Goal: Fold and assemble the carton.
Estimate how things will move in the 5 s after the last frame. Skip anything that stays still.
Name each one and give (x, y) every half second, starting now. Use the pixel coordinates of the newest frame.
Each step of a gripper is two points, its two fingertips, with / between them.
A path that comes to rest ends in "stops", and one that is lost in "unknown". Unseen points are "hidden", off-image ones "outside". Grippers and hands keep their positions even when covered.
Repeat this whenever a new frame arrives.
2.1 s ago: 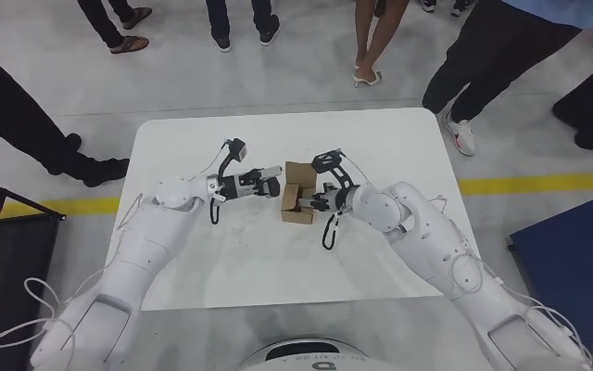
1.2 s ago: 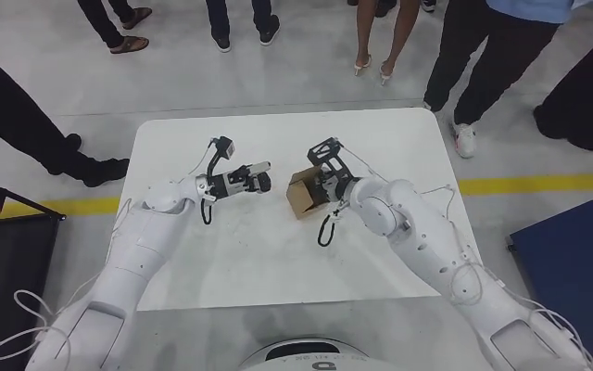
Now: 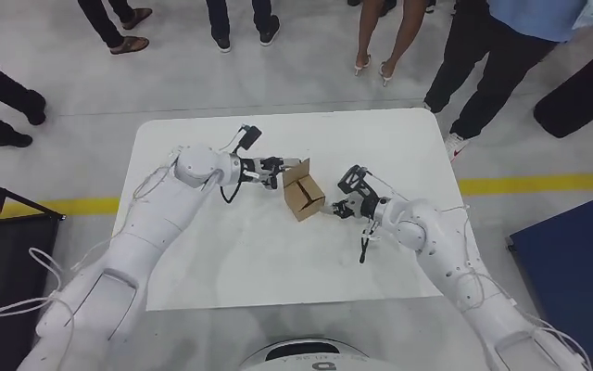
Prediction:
small brown cardboard carton: (303, 192) (297, 191) (296, 191) (296, 191) (296, 190) (295, 186) (294, 182) (295, 182) (300, 185) stops
robot's left gripper: (276, 180)/(301, 162) (272, 195)/(306, 185) (265, 195)/(303, 190) (265, 195)/(303, 190) (267, 196)/(305, 192) (268, 195)/(306, 190) (240, 151)/(271, 137) (267, 151)/(290, 135) (284, 172)/(298, 153) (284, 181)/(298, 166) (286, 177)/(298, 161)
robot's right gripper: (318, 210)/(344, 177) (306, 202)/(333, 169) (314, 197)/(340, 163) (307, 204)/(333, 169) (306, 196)/(334, 165) (305, 194)/(334, 163) (310, 194)/(338, 163) (308, 193)/(336, 164) (317, 191)/(343, 165) (336, 166)/(358, 150) (319, 192)/(330, 166)

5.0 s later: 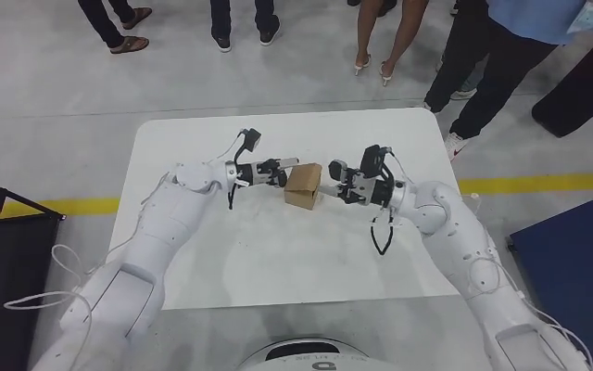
small brown cardboard carton: (303, 186) (303, 186) (304, 182) (305, 176) (305, 176) (304, 177) (302, 175) (299, 173) (296, 176) (292, 179) (289, 181)
robot's left gripper: (286, 177)/(298, 161) (289, 180)/(301, 163) (290, 181)/(303, 165) (288, 180)/(301, 164) (287, 180)/(299, 164) (286, 180)/(297, 164) (279, 176)/(290, 158) (269, 175)/(291, 161) (260, 175)/(282, 159) (262, 177)/(288, 164) (268, 177)/(288, 167)
robot's right gripper: (319, 192)/(330, 166) (302, 198)/(315, 172) (299, 188)/(310, 170) (310, 173)/(310, 173) (307, 180)/(307, 180) (312, 177)/(316, 173) (322, 180)/(343, 163) (305, 192)/(332, 161) (296, 224)/(305, 184) (321, 195)/(334, 163) (307, 184)/(327, 157)

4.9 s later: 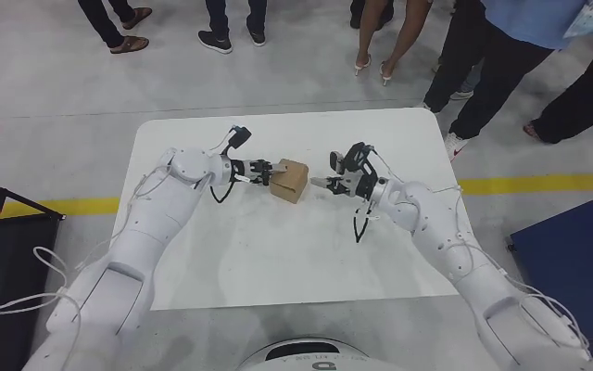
robot's left gripper: (268, 177)/(287, 167) (267, 176)/(289, 165) (267, 176)/(290, 165) (268, 178)/(291, 169) (268, 179)/(292, 170) (269, 177)/(293, 168) (268, 178)/(293, 170) (269, 178)/(294, 170) (266, 166)/(287, 151) (230, 155)/(230, 144) (229, 155)/(229, 143)
robot's right gripper: (310, 183)/(330, 156) (305, 178)/(324, 154) (300, 176)/(317, 154) (301, 178)/(319, 155) (305, 179)/(327, 152) (306, 179)/(328, 152) (309, 170)/(333, 144) (302, 177)/(324, 151) (304, 165)/(322, 144) (289, 162)/(289, 162) (286, 166)/(287, 166)

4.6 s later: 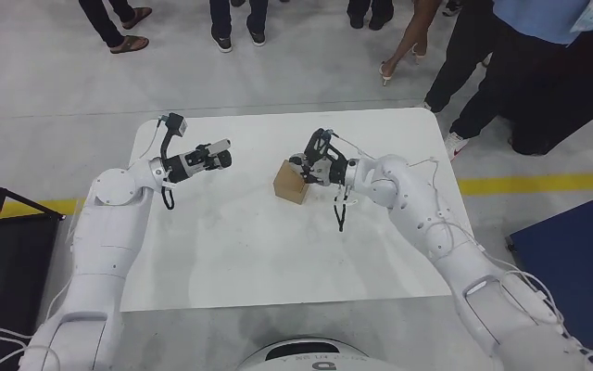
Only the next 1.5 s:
robot's right gripper: (287, 165)/(288, 164) (286, 170)/(286, 170) (316, 162)/(316, 162) (300, 182)/(300, 181)

